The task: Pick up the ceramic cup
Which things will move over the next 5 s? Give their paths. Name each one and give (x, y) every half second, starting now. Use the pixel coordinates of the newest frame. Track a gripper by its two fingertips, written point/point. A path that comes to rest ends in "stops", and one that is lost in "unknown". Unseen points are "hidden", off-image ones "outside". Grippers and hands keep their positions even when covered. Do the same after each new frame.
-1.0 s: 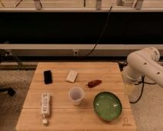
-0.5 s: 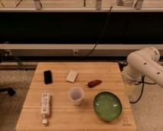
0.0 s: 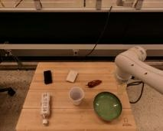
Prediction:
robot's right gripper: (121, 95)/(115, 76) (117, 94)/(109, 76) (114, 95)/(105, 77) (110, 97)/(99, 80) (106, 97)/(94, 81) (103, 97)/(89, 82) (100, 98)/(85, 84) (95, 100)/(80, 87) (92, 103)/(77, 90) (91, 105)/(75, 93) (90, 105)/(74, 93)

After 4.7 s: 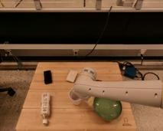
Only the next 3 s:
translucent white cup: (77, 96) (77, 96) (77, 96) (77, 95) (78, 93) (78, 92) (78, 91)
robot's right gripper: (90, 105)/(75, 93) (90, 105)/(75, 93) (87, 102)/(77, 95) (84, 98)/(81, 96) (83, 96)/(82, 95) (83, 95)/(82, 93) (83, 93)/(81, 92)

